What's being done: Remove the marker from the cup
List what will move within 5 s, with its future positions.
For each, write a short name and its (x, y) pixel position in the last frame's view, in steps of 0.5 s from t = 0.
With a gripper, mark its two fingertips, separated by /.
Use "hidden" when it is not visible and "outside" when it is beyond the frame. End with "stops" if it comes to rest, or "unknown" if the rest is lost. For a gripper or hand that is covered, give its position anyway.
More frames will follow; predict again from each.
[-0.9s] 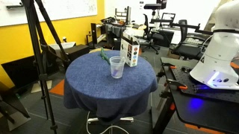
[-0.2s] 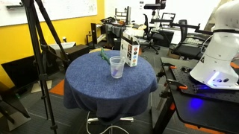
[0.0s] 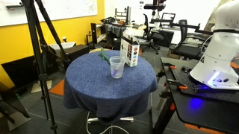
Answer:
gripper: (154, 6)/(159, 11) (141, 13)/(145, 19) (130, 23)/(135, 28) (124, 31)/(131, 36) (120, 39)/(127, 43) (119, 43)/(126, 46) (115, 51)/(123, 55) (116, 56)/(121, 59) (119, 59)/(120, 60) (119, 61)/(123, 63) (120, 61)/(122, 62)

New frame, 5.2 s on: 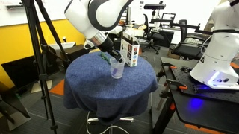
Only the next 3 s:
marker with blue cap: (118, 66) (115, 61) (115, 53) (114, 46) (114, 40) (118, 48) (120, 64)
gripper: (119, 60)/(121, 61) (116, 56)/(118, 57) (117, 45)/(119, 46) (117, 33)/(118, 34) (117, 34)/(119, 35) (120, 38)/(121, 40) (117, 37)/(122, 41)

